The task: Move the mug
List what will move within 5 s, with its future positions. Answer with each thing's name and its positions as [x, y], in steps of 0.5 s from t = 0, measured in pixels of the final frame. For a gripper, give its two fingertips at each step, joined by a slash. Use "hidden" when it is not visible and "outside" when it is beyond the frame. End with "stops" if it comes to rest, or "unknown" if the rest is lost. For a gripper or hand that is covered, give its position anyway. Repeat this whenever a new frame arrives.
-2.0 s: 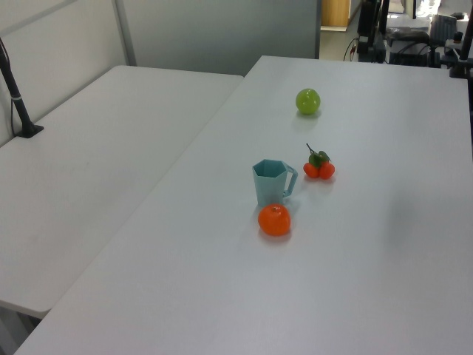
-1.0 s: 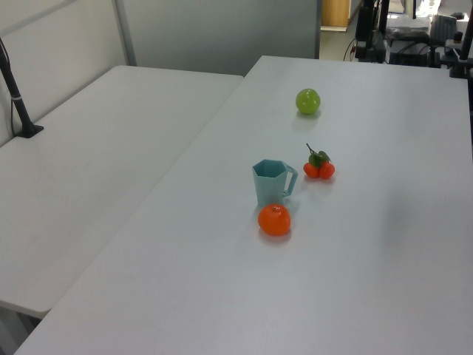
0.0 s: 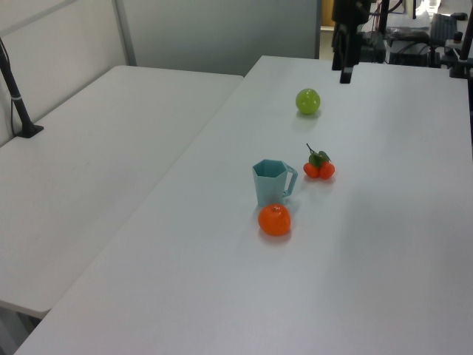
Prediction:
teal hexagonal mug: [273, 183] [273, 183] [273, 183] [273, 183] [273, 183] [273, 183] [270, 182] [267, 176] [269, 149] [288, 103] [323, 74]
gripper: [335, 71]/[343, 83] [306, 103]/[311, 118] [301, 139]/[307, 157] [295, 157]/[301, 176] [291, 171]/[296, 187] [291, 177]/[294, 188] [291, 180]/[292, 185] [290, 178]/[291, 183] [286, 154]/[288, 159] [311, 101]/[312, 106] [350, 71]/[351, 75]

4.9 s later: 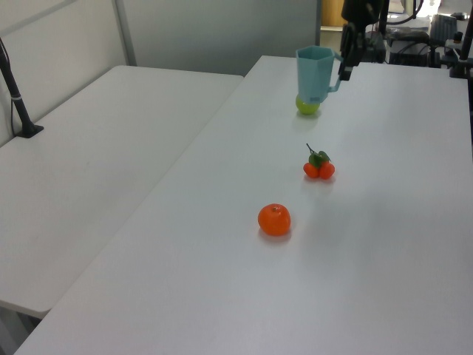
teal hexagonal mug: [317, 74] [350, 72] [365, 96] [366, 113] [366, 124] [369, 136] [372, 146] [375, 147] stops
gripper: [344, 74]/[345, 78] [375, 71]/[376, 74] [391, 94]/[393, 98] [389, 111]/[390, 115] [388, 122]/[389, 126] [391, 137]/[392, 141] [394, 145]/[395, 149] [394, 142]/[395, 151] [401, 133]/[400, 147] [401, 84]/[398, 96] [400, 41]/[396, 52]

